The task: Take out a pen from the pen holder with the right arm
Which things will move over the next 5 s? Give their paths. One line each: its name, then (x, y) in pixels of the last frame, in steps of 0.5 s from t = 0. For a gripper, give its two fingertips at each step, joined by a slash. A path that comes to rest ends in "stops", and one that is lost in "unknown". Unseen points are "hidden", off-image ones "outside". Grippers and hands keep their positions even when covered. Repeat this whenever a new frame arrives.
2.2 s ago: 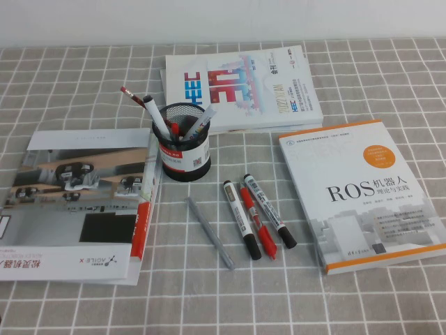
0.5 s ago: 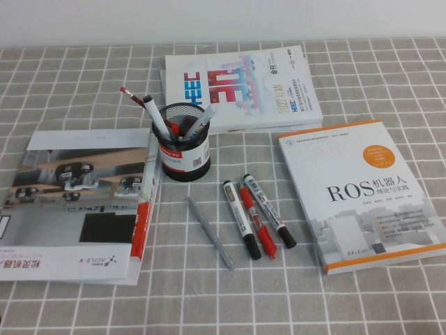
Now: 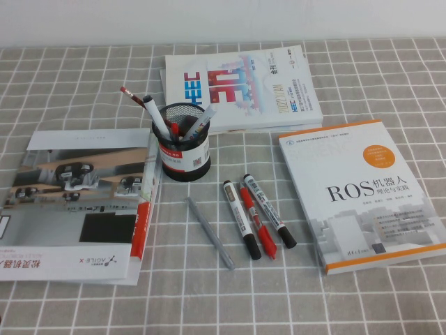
black robot gripper: outside outside outside outside (350, 183)/(355, 175) (237, 119)/(251, 112) (204, 118)/(247, 105) (197, 103)/(238, 96) (194, 100)/(232, 95) (190, 99)/(224, 96) (189, 101)/(219, 99)

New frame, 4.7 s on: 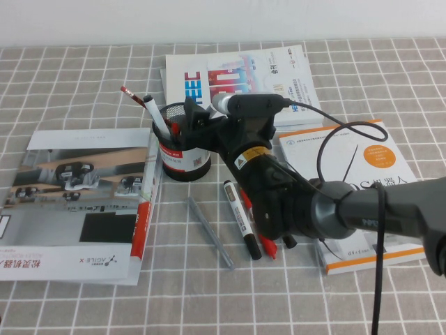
white paint marker: (194, 131) (194, 131) (194, 131) (194, 129) (194, 127) (187, 112) (191, 72) (220, 172) (226, 212) (233, 233) (238, 230)
black robot gripper: (188, 98)/(220, 96) (189, 103)/(218, 100) (196, 102)/(210, 103) (197, 98)/(209, 98) (196, 96)/(208, 95) (183, 66)/(197, 63) (176, 17)/(192, 10) (195, 134)/(210, 130) (199, 172)/(212, 167) (202, 193)/(215, 188) (206, 194)/(219, 189)

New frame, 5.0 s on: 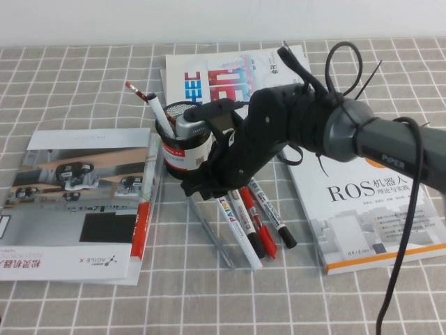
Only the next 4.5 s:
white paint marker: (238, 230) (236, 228) (230, 229) stops
black robot gripper: (206, 194)/(219, 189) (202, 191)/(219, 186) (195, 188)/(219, 182) (225, 183)/(242, 181) (324, 193)/(333, 184) outside outside outside outside outside

